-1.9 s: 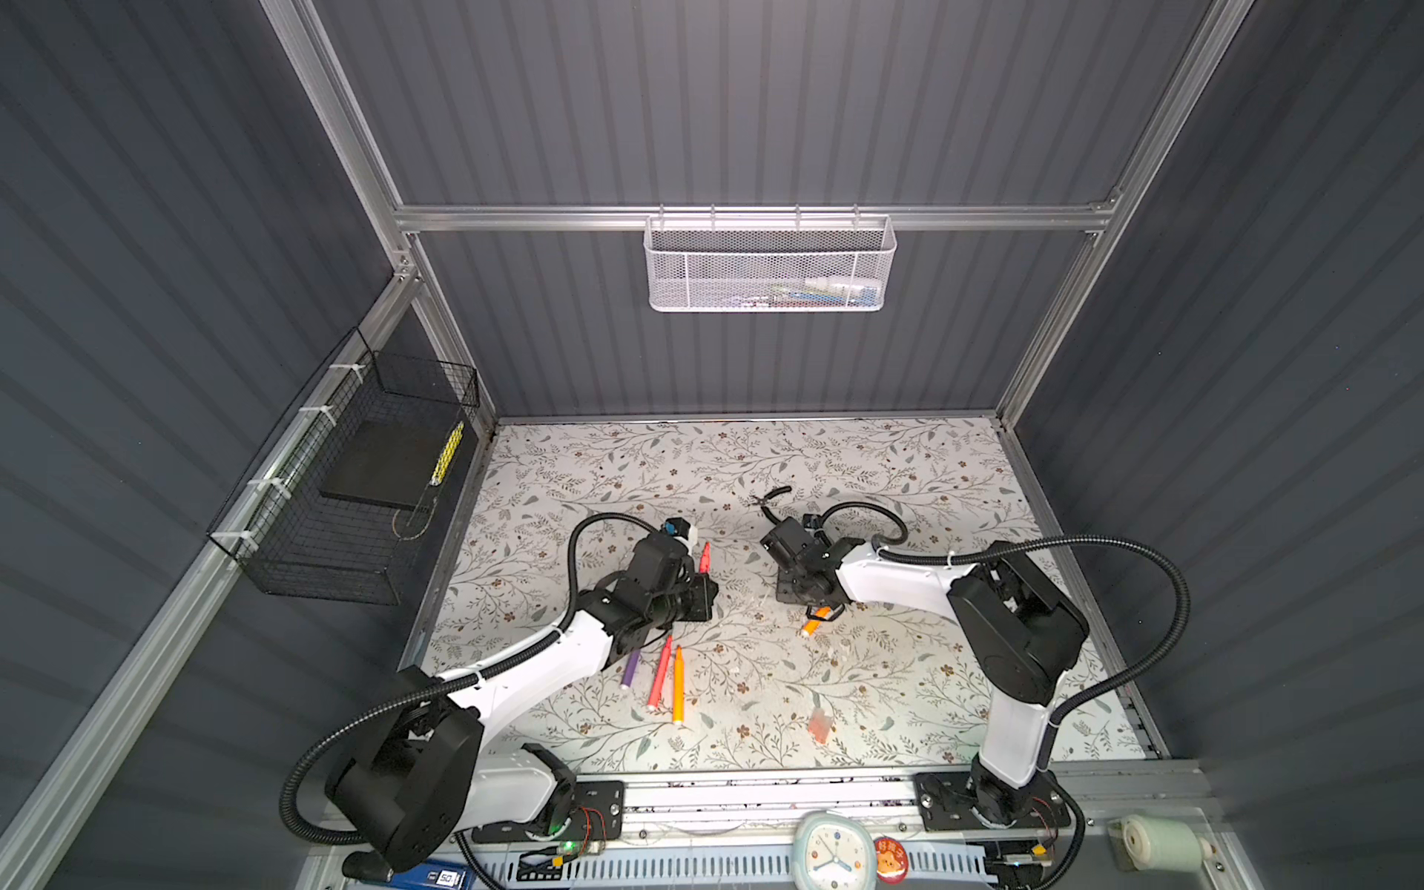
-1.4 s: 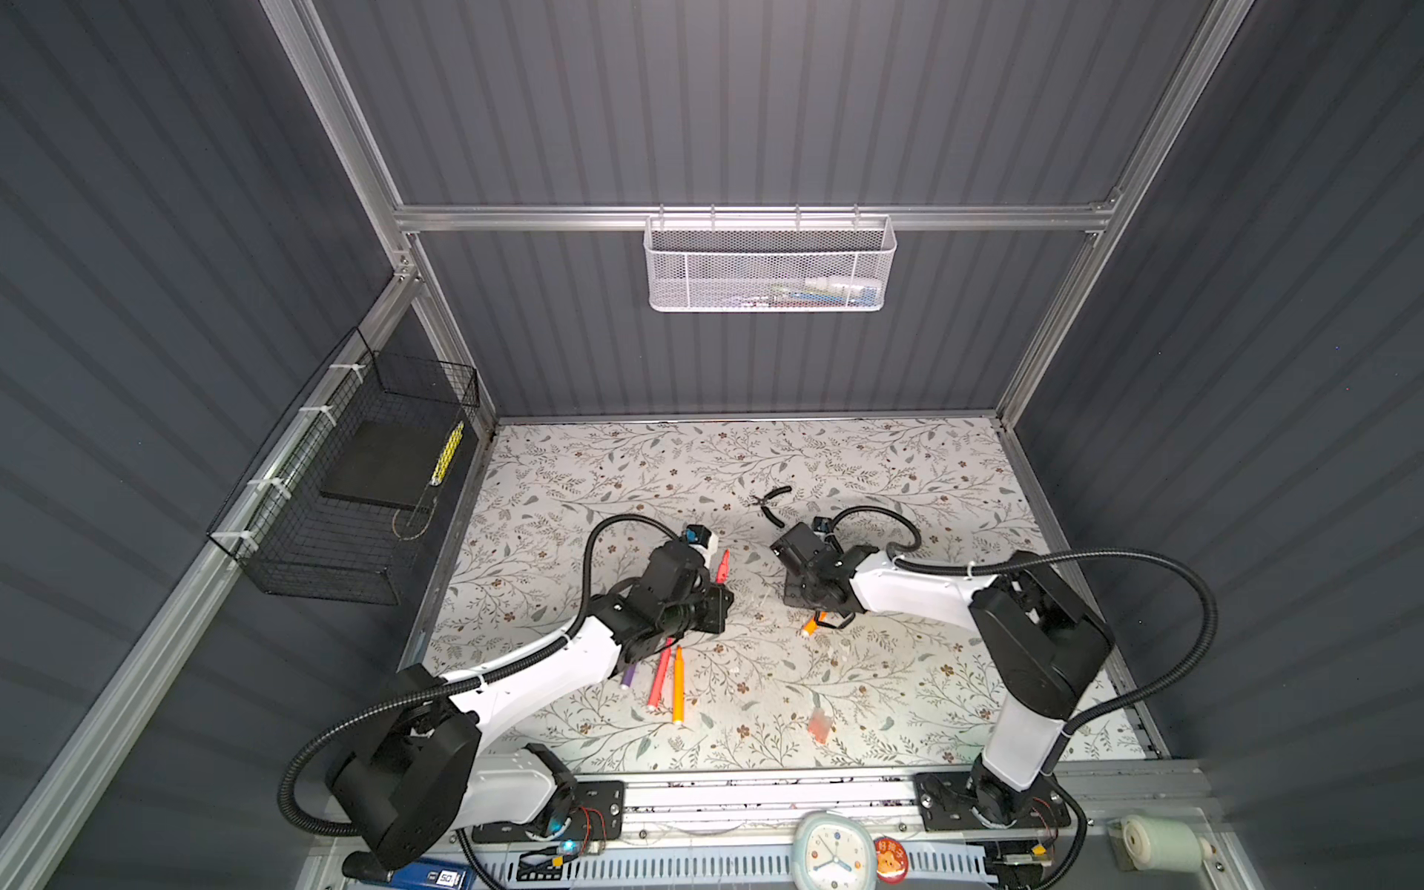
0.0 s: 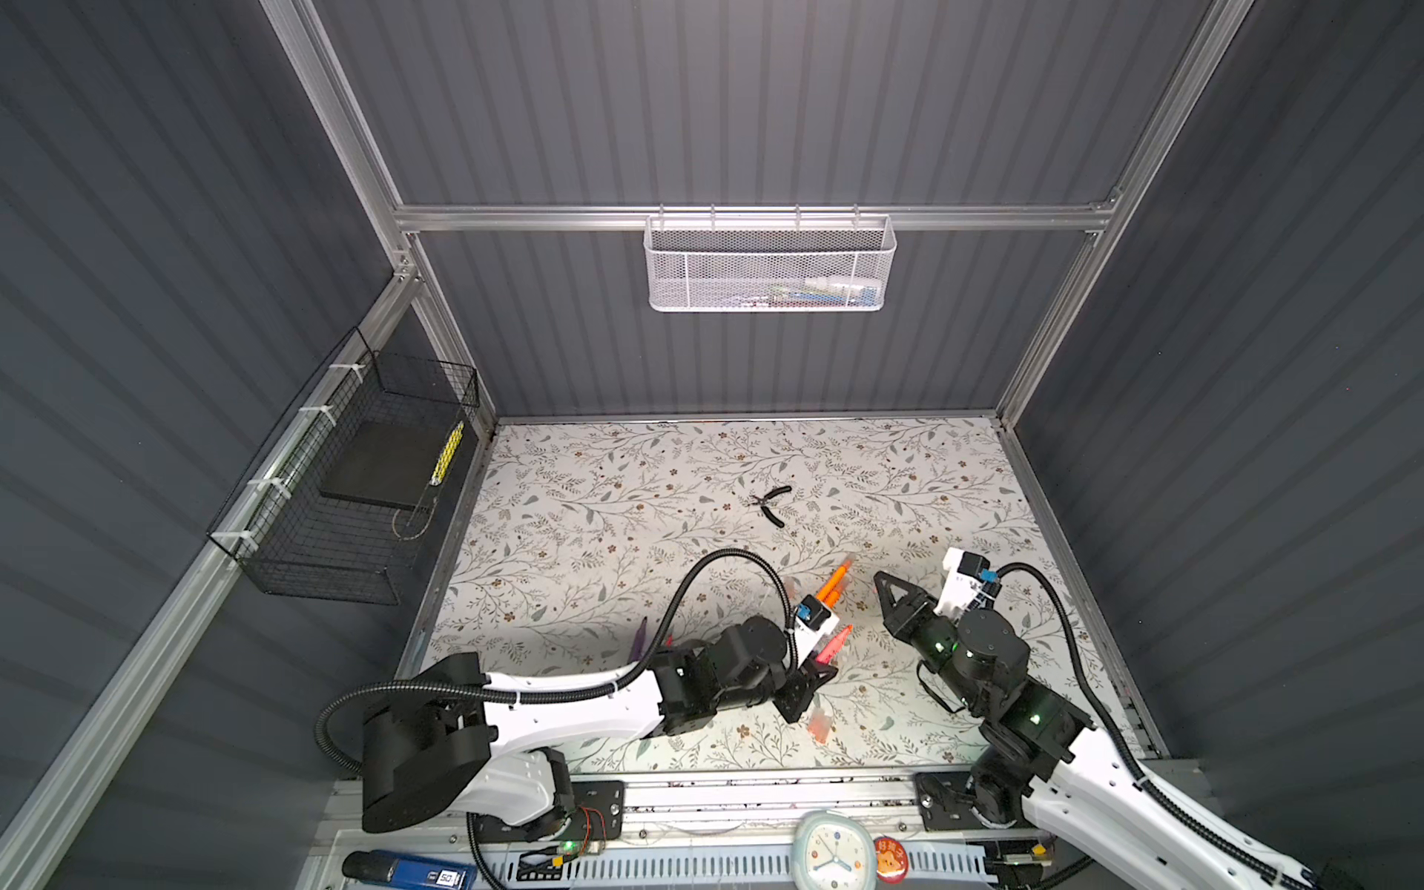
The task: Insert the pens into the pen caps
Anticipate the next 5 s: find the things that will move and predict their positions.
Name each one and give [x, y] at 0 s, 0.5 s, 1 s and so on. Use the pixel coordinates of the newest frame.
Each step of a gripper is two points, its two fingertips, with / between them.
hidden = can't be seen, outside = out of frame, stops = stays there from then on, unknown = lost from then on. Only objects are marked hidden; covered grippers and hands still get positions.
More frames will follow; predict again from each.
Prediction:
pink pen: [830, 650] [827, 644] [824, 641] [822, 637] [822, 630] [821, 622] [815, 615] [811, 611] [808, 601] [808, 601] [812, 622]
translucent pink pen cap: [874, 574] [858, 579] [849, 583] [843, 587] [839, 589] [837, 586] [830, 581] [823, 583] [819, 577] [820, 575] [825, 598]
robot's left gripper: [828, 662]/[834, 669] [829, 658]/[835, 663] [826, 656]/[833, 661] [828, 651]/[834, 656] [826, 644]/[833, 649] [835, 633]/[841, 636] [828, 625]/[834, 629] [824, 624]/[829, 628] [827, 614]/[832, 619] [815, 614]/[821, 619] [815, 634]/[821, 641]
robot's right gripper: [877, 574]/[882, 577] [859, 581]/[862, 583] [847, 585]/[850, 586] [842, 587]/[845, 588] [837, 590]/[839, 592] [836, 586]/[839, 586] [827, 580]/[829, 580] [822, 577]/[825, 577] [816, 602]/[829, 597] [843, 598]/[860, 592] [845, 562]/[864, 564]

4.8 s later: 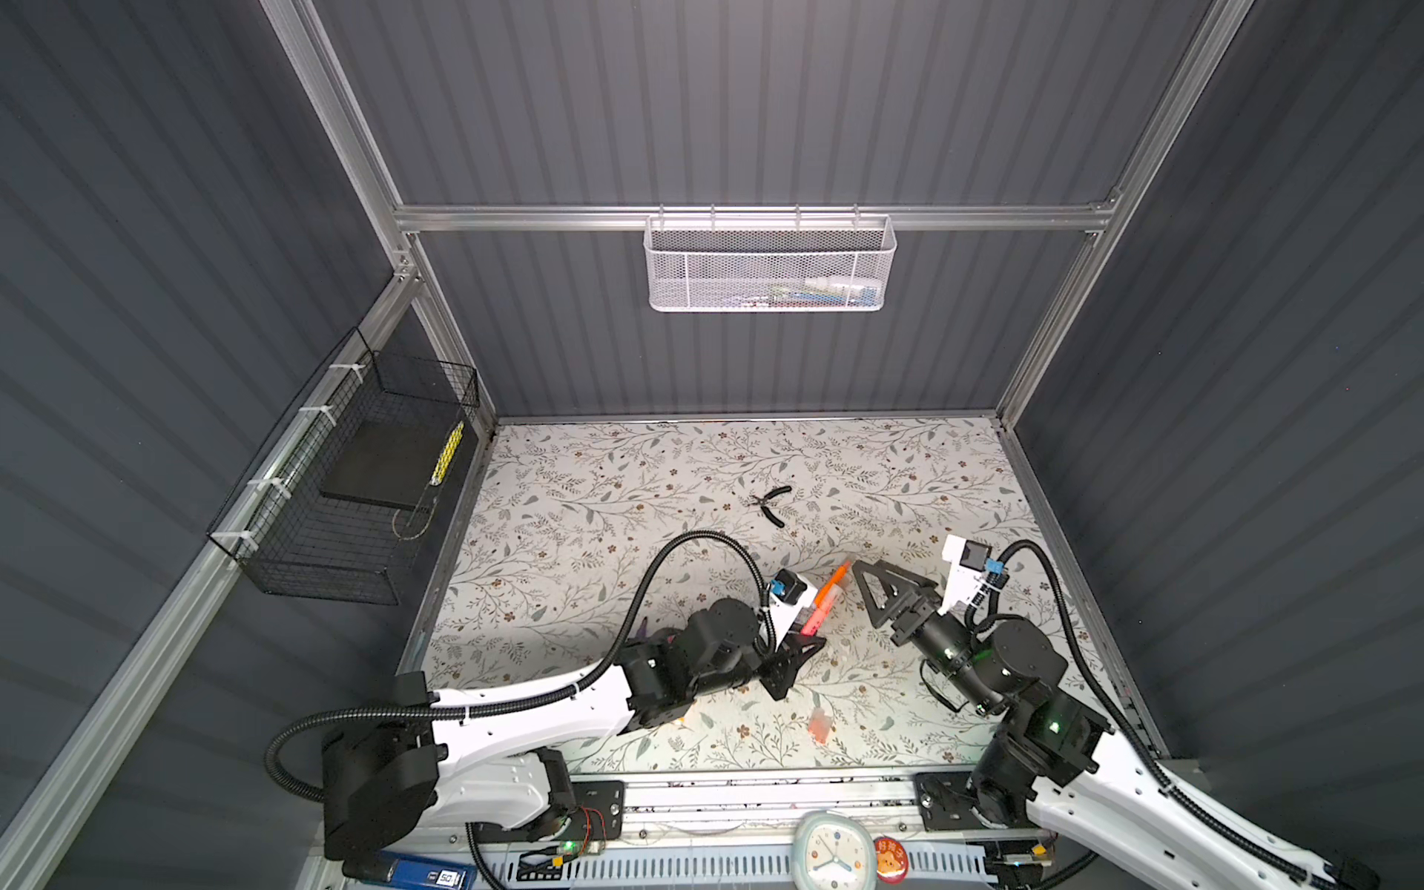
pink pen: [812, 623] [812, 621] [812, 621] [812, 620] [812, 619] [805, 612] [788, 607] [780, 609] [780, 612] [805, 612] [849, 633]
translucent pink pen cap: [825, 599] [825, 597] [825, 596] [825, 595] [825, 594] [819, 587] [799, 583] [793, 584] [794, 588] [829, 603] [870, 620]
robot's left gripper: [817, 635]/[823, 641] [814, 633]/[820, 639] [814, 633]/[820, 639] [814, 633]/[820, 639] [814, 633]/[820, 639] [806, 623]/[812, 629] [792, 616]/[799, 622] [777, 607]/[783, 613] [787, 619]/[791, 625] [739, 555]/[777, 585] [714, 552]/[760, 568]
robot's right gripper: [854, 564]/[874, 564] [830, 574]/[843, 575] [809, 586]/[822, 585] [809, 584]/[820, 583] [813, 578]/[819, 577] [806, 574]/[810, 573] [789, 569]/[793, 568] [779, 567]/[784, 567] [784, 573]/[787, 571] [819, 589]/[824, 589] [879, 598]/[885, 601]

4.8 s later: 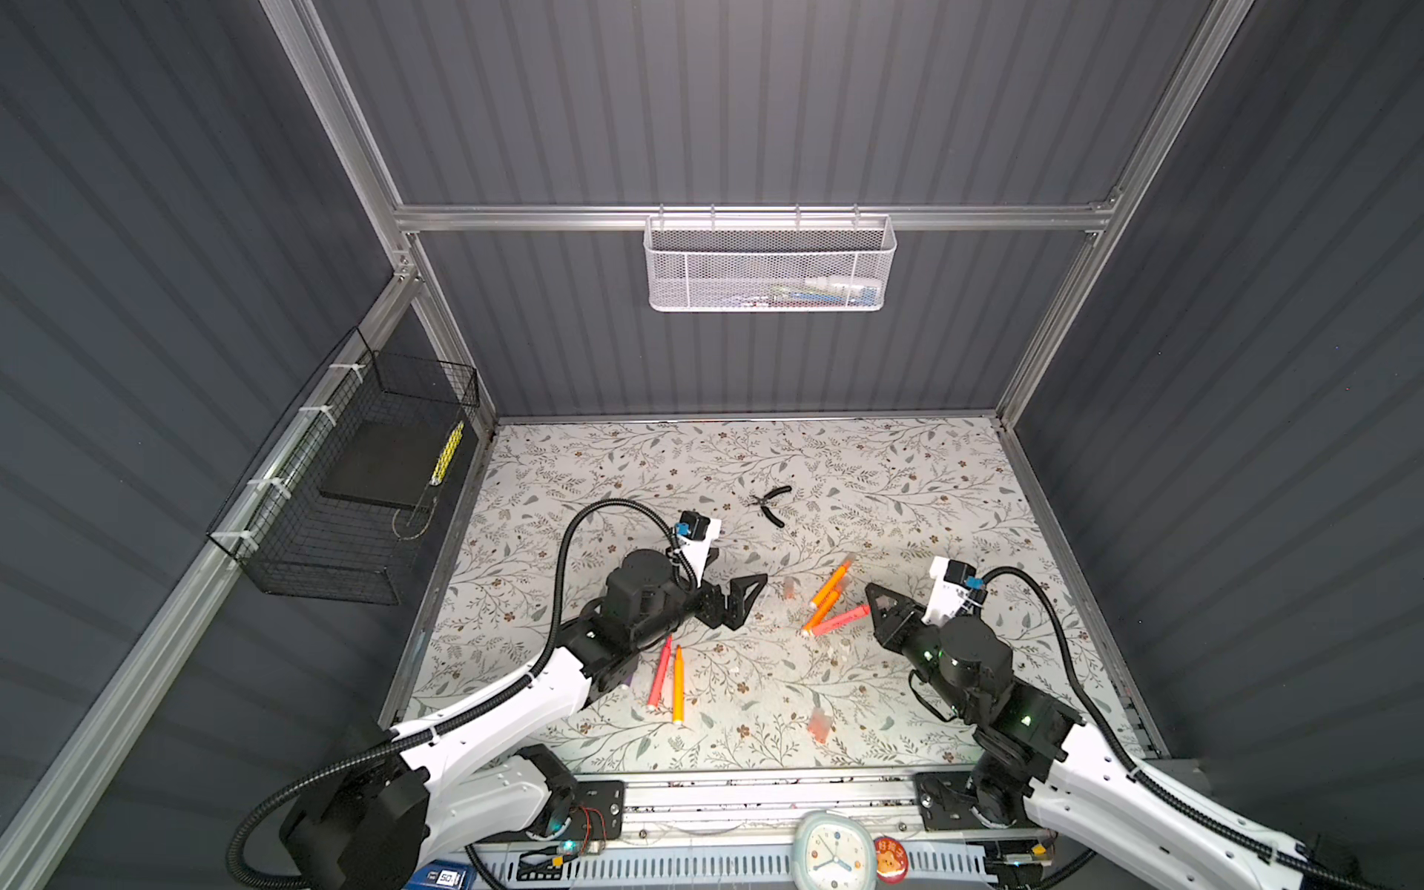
pink pen: [843, 619] [857, 654] [860, 622] [854, 599] stops
translucent pink pen cap: [868, 610] [874, 636] [876, 605] [869, 581] stops
robot's left gripper: [719, 552]/[764, 577] [715, 561]/[759, 573] [741, 574]/[783, 590] [744, 583]/[784, 599] [714, 579]/[756, 589] [675, 644]/[714, 646] [665, 686]/[701, 687] [676, 686]/[702, 687] [680, 697]/[706, 699] [688, 698]/[699, 699] [691, 698]/[699, 698]
robot's right gripper: [868, 587]/[873, 589] [875, 614]/[881, 618] [877, 600]/[881, 605] [868, 563]/[875, 575] [884, 560]/[903, 584] [919, 548]/[955, 573] stops

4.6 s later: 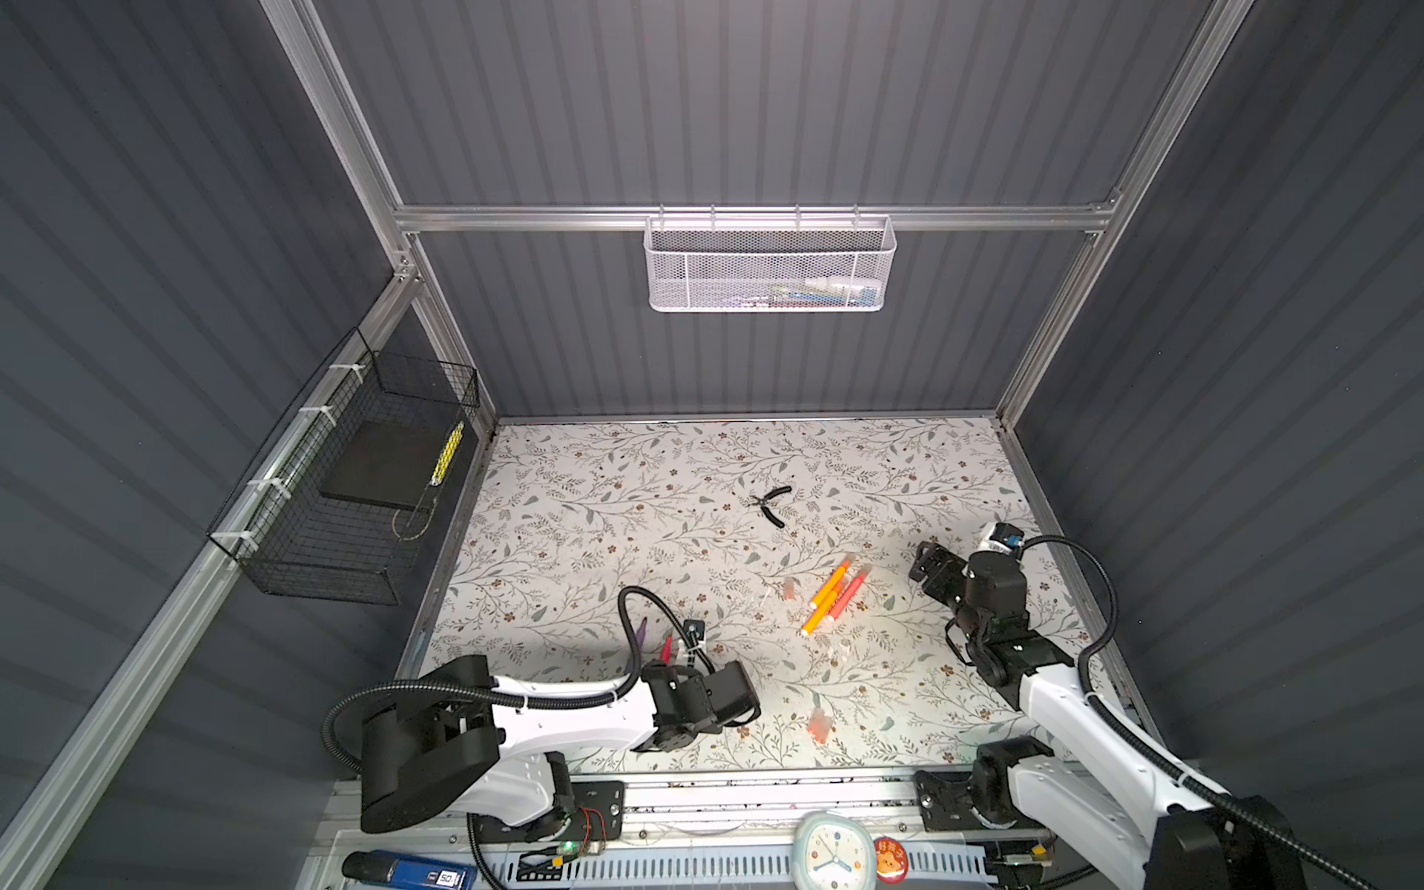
orange pen: hidden hidden [714, 654] [766, 634] [789, 628] [794, 632] [800, 636] [799, 636] [794, 634] [791, 595] [730, 571]
robot's left gripper: [690, 697]/[699, 698] [690, 699]/[698, 699] [702, 668]/[710, 670] [762, 624]/[769, 628] [777, 646]/[784, 650] [788, 644]/[795, 649] [797, 649]/[805, 654] [796, 648]/[808, 656] [793, 649]/[799, 653] [790, 622]/[798, 625] [703, 588]/[711, 590]
robot's right gripper: [922, 545]/[965, 569] [920, 545]/[963, 569] [908, 551]/[948, 571] [852, 591]/[882, 596] [830, 618]/[847, 617] [791, 631]/[811, 631] [796, 617]/[809, 619] [799, 617]/[803, 619] [789, 619]/[793, 620] [788, 594]/[809, 599] [829, 574]/[860, 587]

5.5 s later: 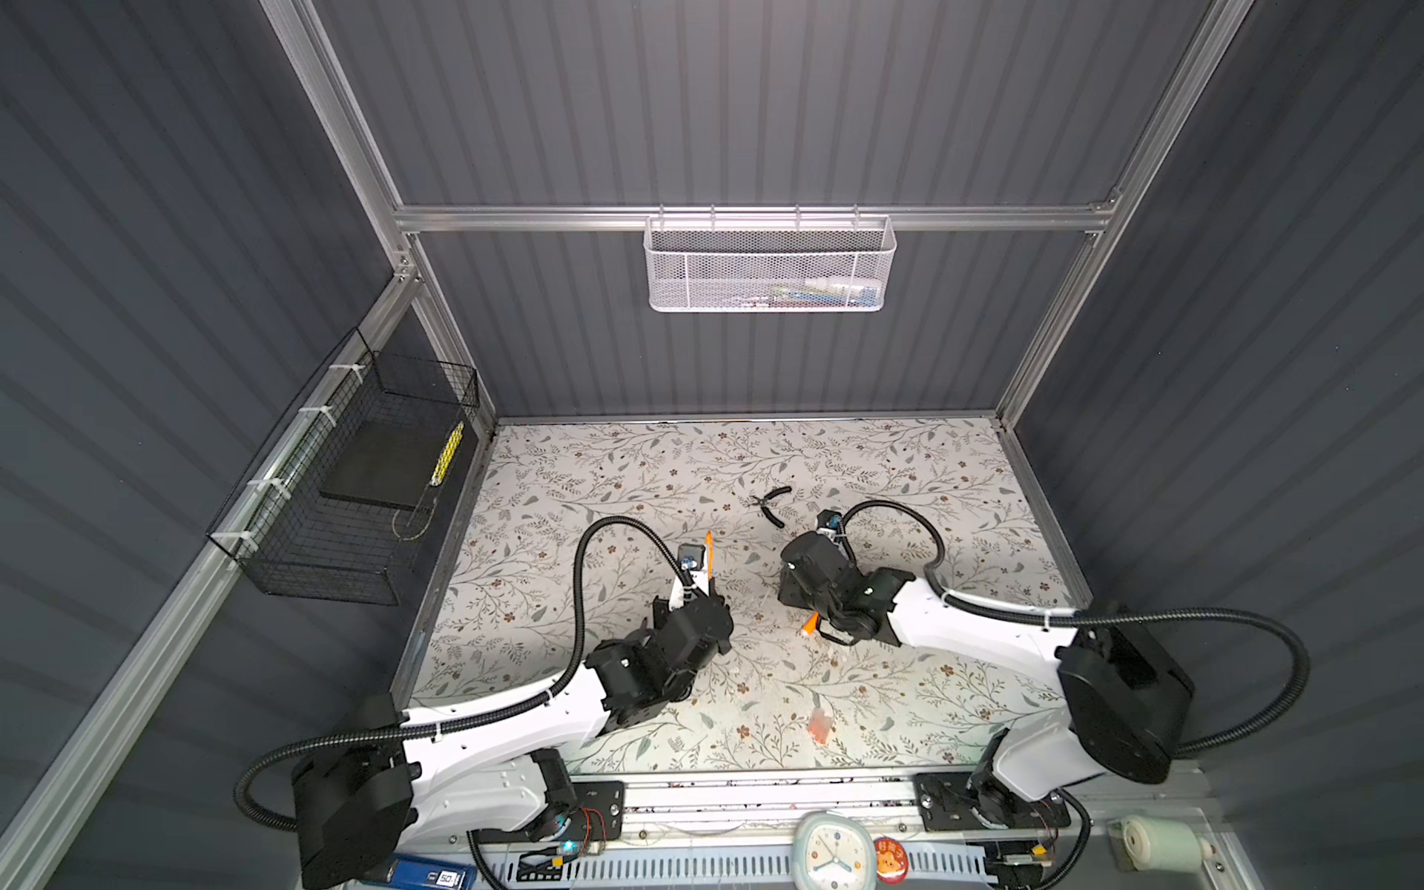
orange pen: [710, 565] [708, 565] [709, 565] [710, 565] [724, 569] [780, 599] [827, 628] stops
robot's left gripper: [704, 581]/[713, 582] [705, 579]/[714, 581] [707, 580]/[716, 581] [707, 580]/[716, 581] [715, 583]/[723, 585] [779, 614]/[786, 618] [827, 643]/[833, 648] stops
robot's right gripper: [781, 572]/[811, 578] [768, 578]/[794, 581] [775, 583]/[798, 585] [779, 579]/[789, 580] [790, 579]/[798, 581] [838, 580]/[845, 582] [854, 582]/[857, 584] [848, 585]/[850, 586] [875, 578]/[877, 579] [873, 580]/[875, 581] [862, 578]/[864, 579]

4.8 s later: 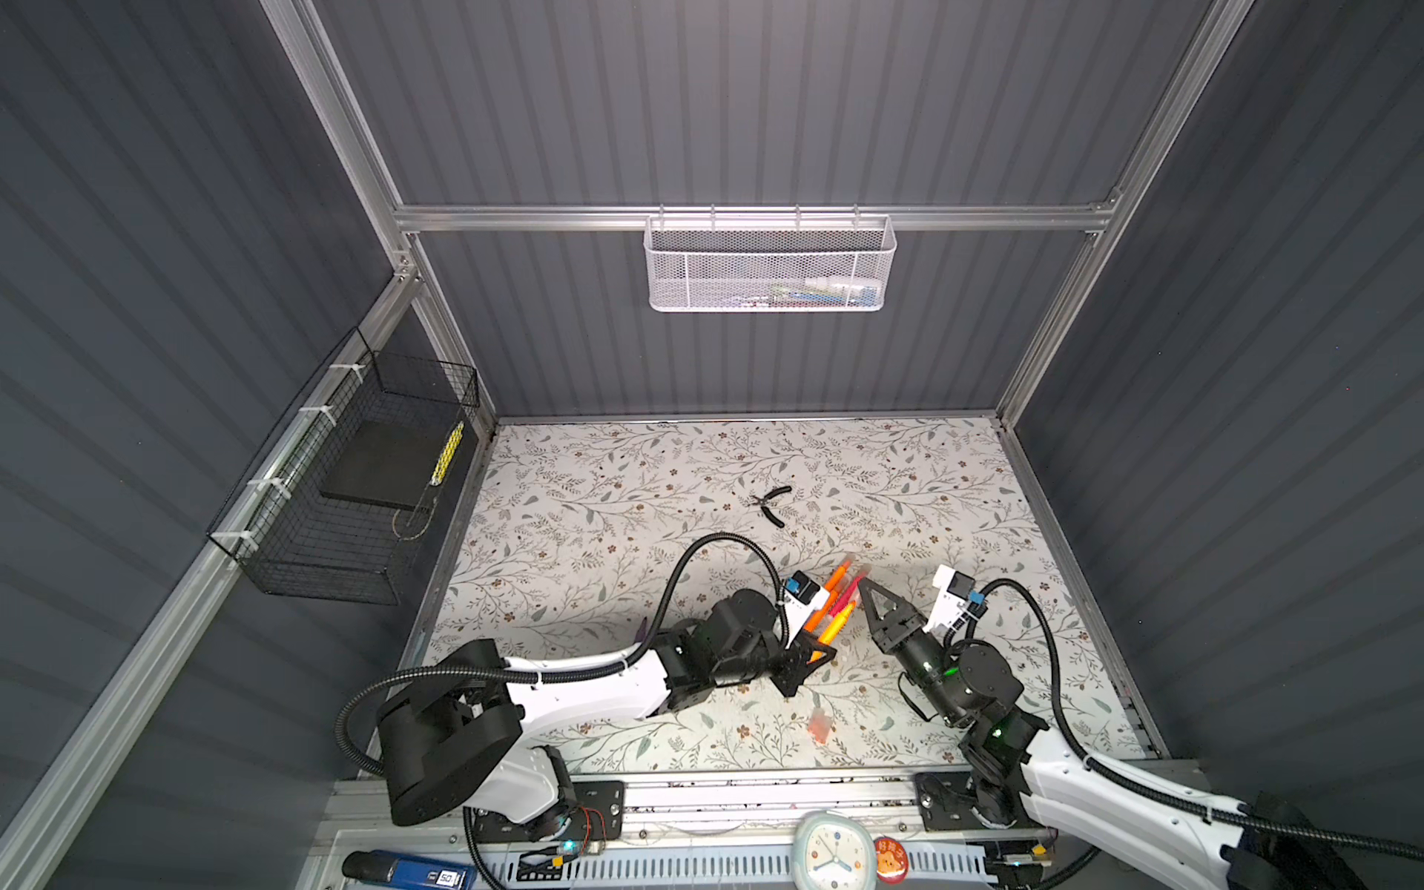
orange pen: [830, 634] [830, 634] [830, 634] [833, 634] [827, 632] [815, 629] [803, 626] [792, 627] [781, 623] [779, 621] [777, 592]
translucent orange pen cap: [861, 581] [866, 576] [861, 578] [859, 578] [853, 578] [838, 580] [824, 582] [812, 585] [799, 587] [792, 590] [788, 565]
robot's left gripper: [829, 649]/[834, 654] [829, 649]/[834, 654] [829, 648]/[834, 654] [829, 649]/[835, 655] [829, 648]/[834, 654] [820, 644]/[826, 650] [804, 637]/[810, 641] [793, 639]/[798, 644] [778, 635]/[785, 640] [777, 634]/[784, 639] [777, 609]/[784, 612]
robot's right gripper: [861, 581]/[864, 582] [871, 574]/[872, 574] [860, 579]/[862, 580] [860, 577]/[862, 578] [862, 576]/[864, 577] [852, 581]/[854, 582] [826, 581]/[828, 581] [811, 583]/[813, 583] [799, 581]/[803, 583] [792, 584]/[800, 587] [799, 602]/[818, 601]

